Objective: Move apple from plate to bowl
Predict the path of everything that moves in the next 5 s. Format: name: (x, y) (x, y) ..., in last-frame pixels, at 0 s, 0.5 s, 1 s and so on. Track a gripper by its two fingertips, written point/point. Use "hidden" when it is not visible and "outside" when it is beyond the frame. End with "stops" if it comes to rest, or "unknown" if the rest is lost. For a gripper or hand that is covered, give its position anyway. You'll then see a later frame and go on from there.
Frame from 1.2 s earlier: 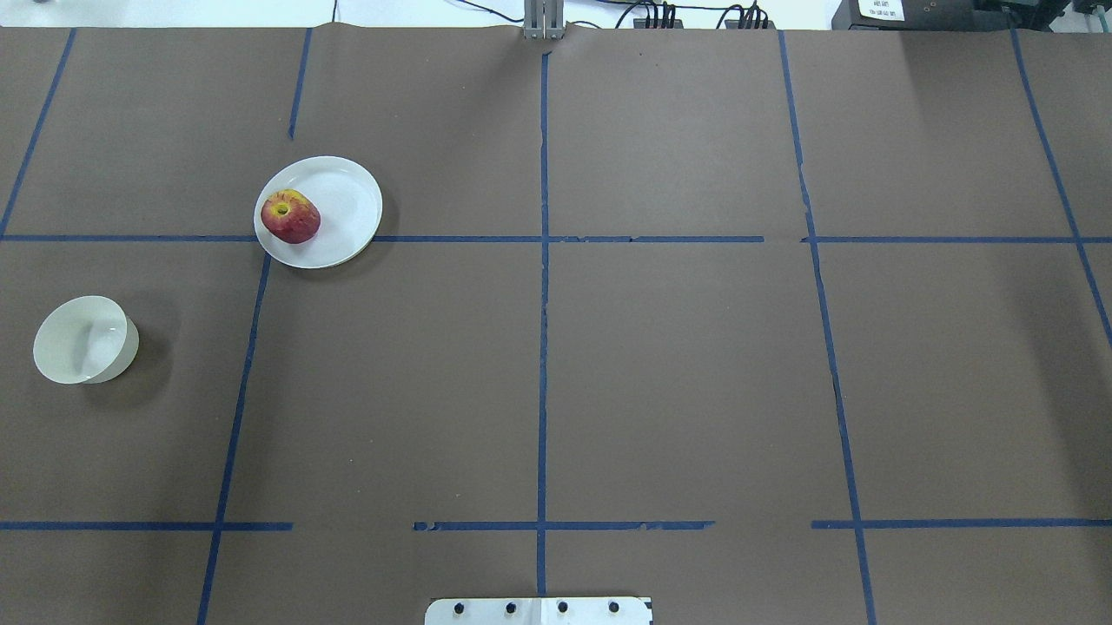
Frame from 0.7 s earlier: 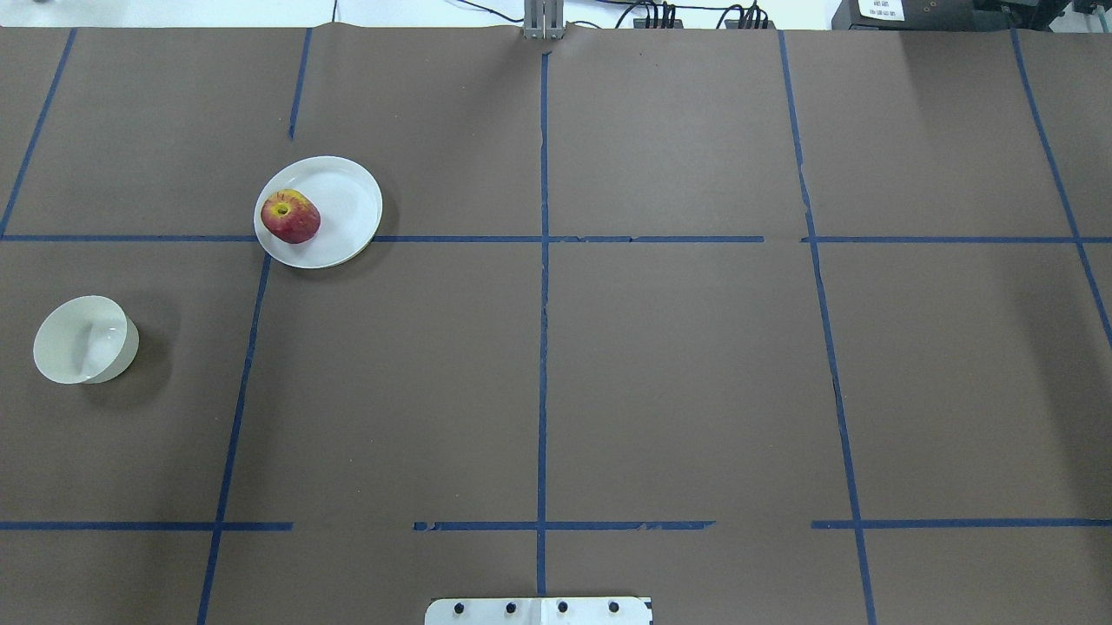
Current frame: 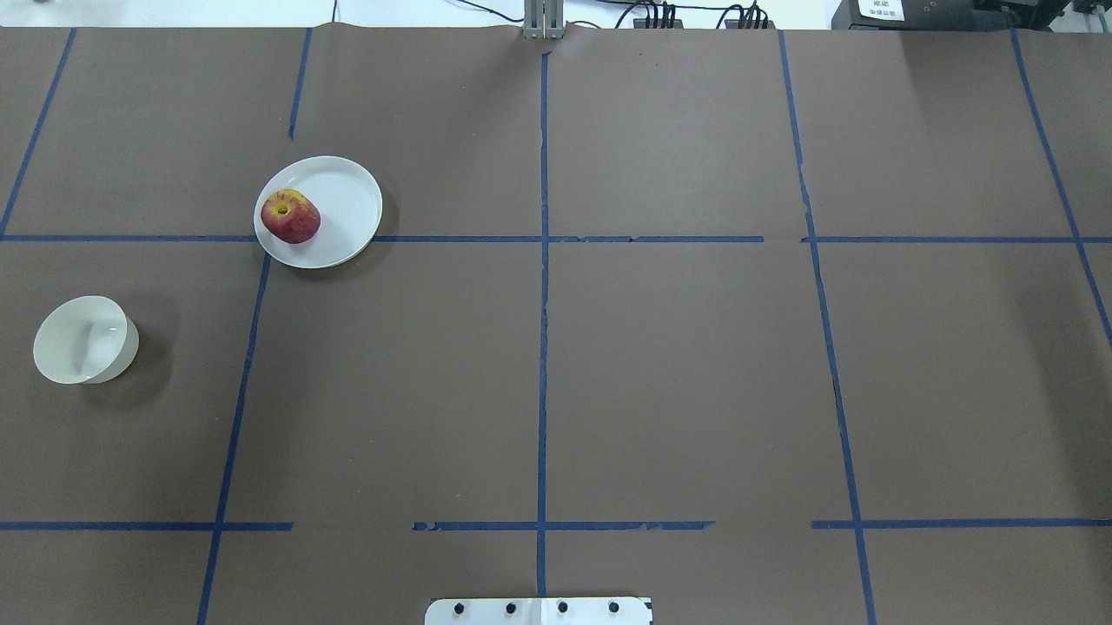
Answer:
red apple: (290, 215) (290, 215) (290, 215) (291, 216) (292, 217) (288, 212) (265, 202) (177, 196) (24, 274) (37, 303) (77, 324)
robot's left gripper: outside outside/(41, 146) (192, 163)/(254, 161) (251, 199)/(311, 197) (267, 219)/(326, 219) (268, 223)/(324, 222) (253, 200)/(299, 198) (161, 199)/(211, 200) outside/(47, 285) (11, 308)/(63, 306) (55, 331)/(105, 328)

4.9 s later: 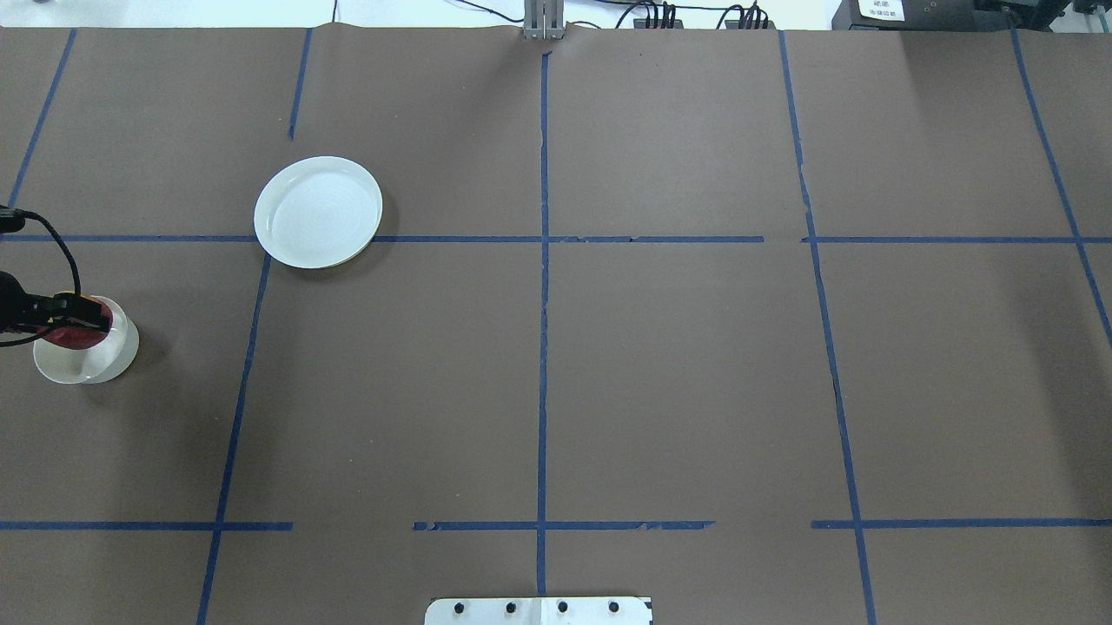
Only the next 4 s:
red apple: (77, 321) (78, 336) (77, 344) stops
robot's left gripper: (54, 328)/(103, 325) (55, 340)/(105, 337) (40, 343)/(106, 340) outside/(14, 307) outside outside outside outside outside

